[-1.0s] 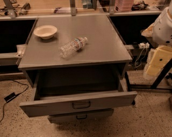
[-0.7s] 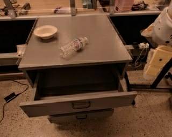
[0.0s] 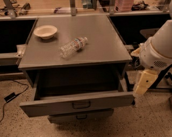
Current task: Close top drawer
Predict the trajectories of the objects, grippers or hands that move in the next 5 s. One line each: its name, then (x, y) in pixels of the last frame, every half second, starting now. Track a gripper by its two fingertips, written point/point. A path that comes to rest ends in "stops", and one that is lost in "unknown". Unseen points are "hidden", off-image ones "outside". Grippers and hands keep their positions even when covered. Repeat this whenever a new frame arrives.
grey top drawer: (78, 90) (78, 90) (78, 90) (78, 90) (78, 90) (78, 90) (78, 89) (78, 88) (78, 85) (78, 84) (78, 82)
robot gripper with yellow fingers: (131, 54)/(136, 96) (124, 70)/(130, 104) (121, 87)/(124, 101) (121, 93)/(122, 95) (117, 99)/(118, 101) (112, 103)/(113, 105) (108, 103)/(109, 105) (105, 103)/(105, 105) (102, 101)/(103, 103) (102, 99)/(101, 106) (101, 97)/(99, 109)

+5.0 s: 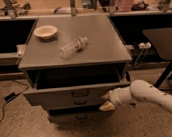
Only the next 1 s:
grey top drawer: (78, 82) (77, 79) (77, 75)
robot gripper with yellow fingers: (101, 97)/(99, 109) (103, 92)/(100, 113) (104, 87)/(100, 117)

